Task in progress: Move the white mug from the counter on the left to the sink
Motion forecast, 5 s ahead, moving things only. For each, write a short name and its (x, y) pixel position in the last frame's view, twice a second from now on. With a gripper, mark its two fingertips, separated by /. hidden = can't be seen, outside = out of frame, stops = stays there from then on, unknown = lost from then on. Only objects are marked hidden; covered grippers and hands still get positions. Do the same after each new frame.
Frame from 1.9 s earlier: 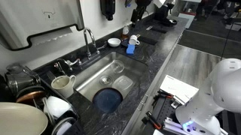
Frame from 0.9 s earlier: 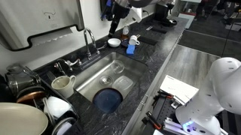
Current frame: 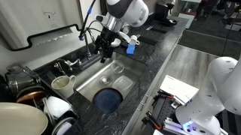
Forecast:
gripper: (96, 54)/(102, 62) (87, 62)/(97, 69) (84, 62)/(93, 70) (82, 66)/(92, 73) (82, 67)/(92, 73) (82, 71)/(89, 78) (79, 72)/(86, 81) (72, 73)/(80, 82) (70, 76)/(76, 82) (72, 80)/(74, 81) (72, 80)/(74, 82)

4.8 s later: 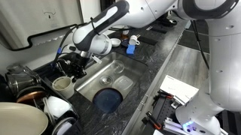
off-white mug: (64, 87) (67, 86) (70, 86) (78, 85) (82, 83) (85, 81) (88, 80) (87, 83) (85, 86) stops
gripper: (72, 80)/(74, 81) (73, 80)/(74, 82) (79, 82)/(80, 83) (87, 82)/(88, 83) (97, 81)/(98, 83) (102, 81)/(103, 83) (98, 77)/(98, 78) (94, 80)/(94, 81) (92, 80)/(93, 84) (91, 80)/(92, 88) (102, 82)/(102, 92)

